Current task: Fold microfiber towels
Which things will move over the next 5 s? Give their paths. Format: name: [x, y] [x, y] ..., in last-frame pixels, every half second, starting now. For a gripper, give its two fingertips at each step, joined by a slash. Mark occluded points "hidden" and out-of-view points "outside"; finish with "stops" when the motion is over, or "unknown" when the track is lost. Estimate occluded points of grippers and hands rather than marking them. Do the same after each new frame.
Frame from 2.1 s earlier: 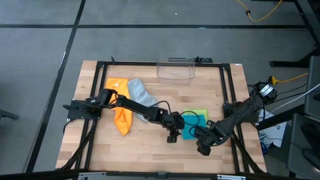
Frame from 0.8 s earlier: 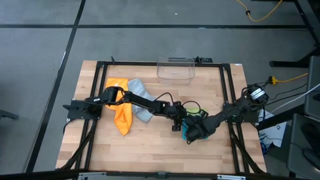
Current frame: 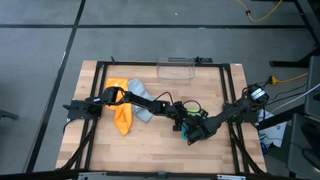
robot's left gripper: [186, 119]/[186, 123] [189, 122]/[188, 125] [192, 118]/[192, 122] [189, 110]/[189, 114] [184, 107]/[185, 111] [176, 118]/[176, 121] [178, 123]/[177, 126] [182, 119]/[180, 126] [184, 121]/[182, 128] [187, 130]/[184, 135] [186, 128]/[183, 134]
robot's right gripper: [189, 122]/[191, 118] [188, 120]/[190, 116] [190, 117]/[193, 113] [191, 116]/[194, 112] [196, 123]/[199, 119] [202, 136]/[204, 132] [200, 138]/[203, 134] [199, 138]/[203, 130] [202, 143]/[204, 134] [202, 142]/[202, 133] [203, 140]/[203, 132]

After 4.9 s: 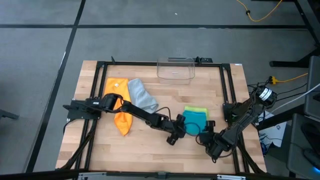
teal microfiber towel: [194, 123] [194, 123] [195, 123] [195, 122] [196, 119] [198, 113] [200, 106] [201, 104] [200, 106] [198, 111] [196, 115]
robot's left gripper: [186, 129]/[183, 135] [184, 126]/[182, 132] [185, 129]/[184, 130] [183, 129]/[183, 129] [187, 122]/[187, 122] [192, 110]/[192, 110] [195, 101]/[195, 101] [194, 96]/[194, 96] [194, 103]/[194, 103] [192, 113]/[192, 113] [188, 122]/[188, 122]
robot's right gripper: [203, 139]/[203, 131] [203, 138]/[203, 130] [202, 135]/[202, 133] [203, 134]/[203, 134] [204, 125]/[204, 125] [208, 110]/[208, 110] [207, 101]/[207, 101] [207, 96]/[207, 96] [211, 102]/[211, 102] [208, 112]/[208, 112] [208, 120]/[208, 120]

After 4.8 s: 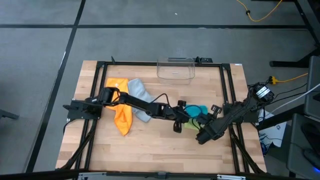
teal microfiber towel: [197, 113] [196, 117] stops
robot's left gripper: [190, 118]/[190, 118] [187, 125]/[187, 125] [186, 125]/[185, 127] [183, 126]/[182, 129] [160, 113]/[160, 116] [144, 97]/[144, 101] [138, 99]/[138, 102] [143, 105]/[143, 108] [149, 104]/[150, 106] [144, 105]/[145, 107] [136, 108]/[137, 111]
robot's right gripper: [208, 117]/[208, 116] [207, 125]/[207, 125] [207, 132]/[208, 128] [211, 140]/[213, 135] [196, 140]/[198, 136] [185, 134]/[188, 129] [183, 130]/[186, 126] [182, 128]/[185, 123] stops

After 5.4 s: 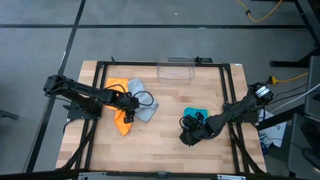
grey microfiber towel: [142, 100] [142, 100] [142, 100] [142, 100] [143, 100] [144, 102] [143, 104] [142, 105] [144, 100] [146, 108] [146, 113]
robot's left gripper: [135, 109]/[135, 113] [133, 108]/[133, 115] [133, 108]/[134, 114] [133, 110]/[133, 112] [138, 111]/[138, 111] [143, 104]/[143, 104] [144, 99]/[144, 99] [147, 92]/[147, 92] [149, 77]/[149, 77] [143, 95]/[143, 95] [133, 143]/[133, 143]
robot's right gripper: [182, 128]/[185, 124] [182, 128]/[185, 124] [182, 128]/[185, 124] [182, 128]/[185, 124] [180, 127]/[183, 123] [176, 121]/[179, 117] [161, 123]/[164, 118] [154, 118]/[157, 114] [153, 120]/[155, 116] [157, 120]/[160, 116] [163, 114]/[165, 109]

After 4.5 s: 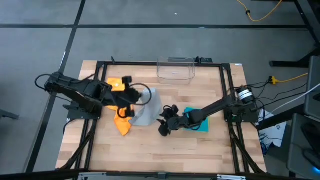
grey microfiber towel: [146, 108] [146, 113] [146, 118] [146, 118] [146, 119] [149, 115] [154, 108] [151, 101] [152, 97] [154, 97] [154, 99]
robot's left gripper: [143, 95]/[143, 95] [133, 143]/[133, 143] [143, 137]/[143, 137] [157, 117]/[157, 117] [159, 112]/[159, 112] [163, 101]/[163, 101] [159, 87]/[159, 87] [147, 74]/[147, 74] [151, 70]/[151, 70] [147, 70]/[147, 70] [143, 83]/[143, 83]
robot's right gripper: [157, 120]/[160, 116] [163, 114]/[165, 109] [160, 124]/[160, 119] [156, 123]/[158, 118] [155, 117]/[157, 113] [156, 114]/[160, 110] [161, 112]/[165, 108] [161, 117]/[164, 113] [142, 127]/[144, 122] [154, 114]/[157, 110] [178, 112]/[181, 109]

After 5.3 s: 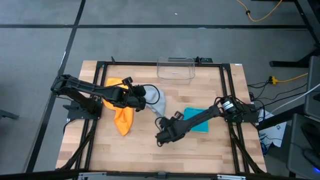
grey microfiber towel: [153, 100] [151, 100] [151, 100] [151, 100] [151, 100] [153, 100] [155, 100] [155, 99] [161, 94] [162, 89] [157, 85]
robot's left gripper: [141, 88]/[141, 88] [139, 92]/[139, 92] [139, 92]/[139, 92] [139, 93]/[139, 93] [139, 93]/[139, 93] [139, 93]/[139, 93] [140, 93]/[140, 93] [137, 77]/[137, 77] [127, 65]/[127, 65] [126, 65]/[126, 65] [122, 59]/[122, 59]
robot's right gripper: [168, 125]/[171, 121] [159, 121]/[163, 118] [161, 120]/[165, 118] [158, 120]/[162, 117] [159, 117]/[163, 115] [162, 117]/[163, 116] [174, 109]/[174, 109] [174, 100]/[174, 100] [187, 87]/[187, 87] [192, 83]/[192, 82] [193, 78]/[193, 78]

